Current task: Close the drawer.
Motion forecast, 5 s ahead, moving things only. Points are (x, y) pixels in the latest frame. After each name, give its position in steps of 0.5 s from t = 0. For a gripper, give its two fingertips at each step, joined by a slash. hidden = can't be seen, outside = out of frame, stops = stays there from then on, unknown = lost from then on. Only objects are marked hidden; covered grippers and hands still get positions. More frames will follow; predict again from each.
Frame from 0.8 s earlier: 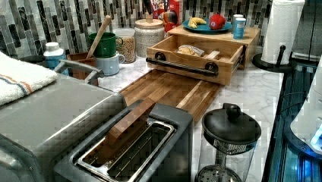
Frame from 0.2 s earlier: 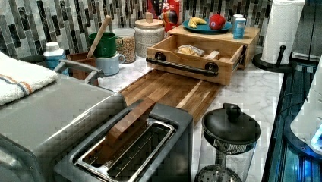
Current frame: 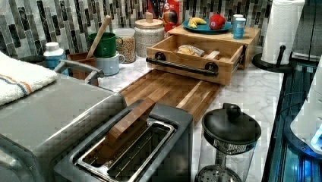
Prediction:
wooden drawer with black handle: (195, 58) (195, 58) (195, 58) (195, 58) (195, 58) (195, 58) (195, 58) (197, 57) (199, 55) (203, 52) (207, 49)
black robot gripper: (156, 18)/(162, 16) (145, 27)/(162, 23) (142, 40)/(161, 37) (151, 62)/(160, 60) (157, 76)/(159, 75) (158, 76)/(161, 75) (160, 65)/(163, 64) (166, 63)/(168, 62) (168, 60)/(171, 59) (174, 56)/(176, 55) (180, 51)/(182, 50)

